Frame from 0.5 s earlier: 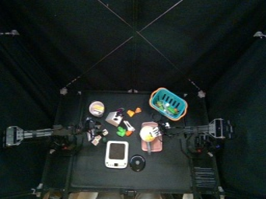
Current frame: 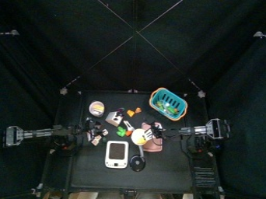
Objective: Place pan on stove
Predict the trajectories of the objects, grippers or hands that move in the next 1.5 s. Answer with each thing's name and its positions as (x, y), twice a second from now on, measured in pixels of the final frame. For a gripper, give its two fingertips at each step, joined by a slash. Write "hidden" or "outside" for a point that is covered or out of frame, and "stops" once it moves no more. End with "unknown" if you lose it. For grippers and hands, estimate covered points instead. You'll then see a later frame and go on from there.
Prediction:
white pan with gray handle: (140, 139) (126, 149) (120, 153) (117, 154)
yellow toy food: (142, 140) (128, 150) (122, 154) (119, 155)
robot's right gripper: (145, 134)/(146, 133) (130, 143)/(130, 142) (121, 145)/(122, 144) (121, 146)/(122, 146)

